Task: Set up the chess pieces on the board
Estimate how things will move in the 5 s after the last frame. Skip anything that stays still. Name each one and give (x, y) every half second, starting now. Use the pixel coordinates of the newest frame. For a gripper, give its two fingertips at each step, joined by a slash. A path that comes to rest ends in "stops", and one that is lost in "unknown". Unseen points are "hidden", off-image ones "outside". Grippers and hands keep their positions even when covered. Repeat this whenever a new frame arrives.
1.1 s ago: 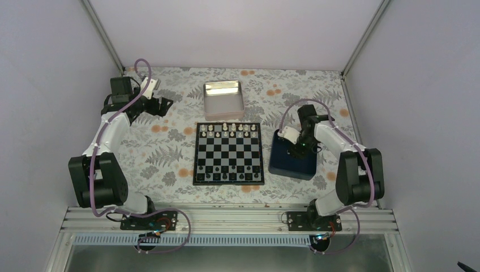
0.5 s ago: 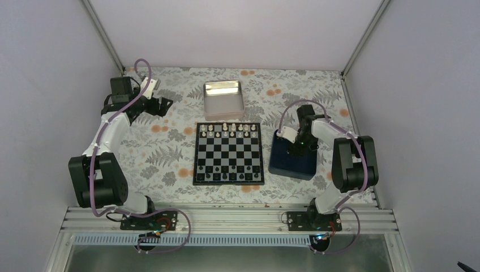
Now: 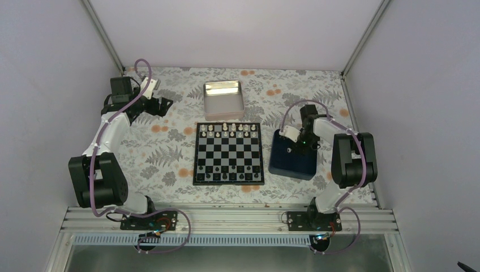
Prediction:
white chess piece: (289, 150) (294, 147) hidden hidden hidden hidden hidden hidden hidden hidden (299, 147)
robot's right gripper: (294, 152)/(296, 149) (297, 149)/(297, 148) (296, 155)/(300, 150) (296, 154)/(301, 148) (295, 150)/(300, 146) (294, 146)/(298, 143) (292, 145)/(296, 141) (292, 141)/(293, 140) (297, 140)/(298, 138) (300, 144)/(302, 142) (303, 146)/(305, 142)

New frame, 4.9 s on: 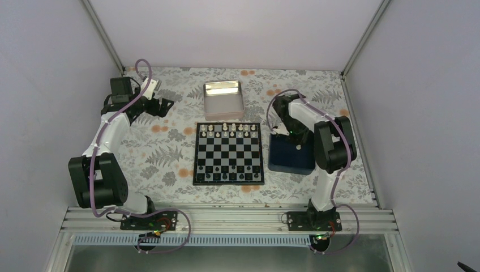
robot's right gripper: (304, 145)/(305, 142) (296, 145)/(302, 135) (298, 150)/(303, 142) (297, 149)/(302, 143) (299, 147)/(300, 146) (270, 115)/(270, 113) (226, 112)/(226, 111) (217, 122)/(217, 120) (219, 125)/(219, 123) (219, 127)/(219, 125) (218, 130)/(219, 124)

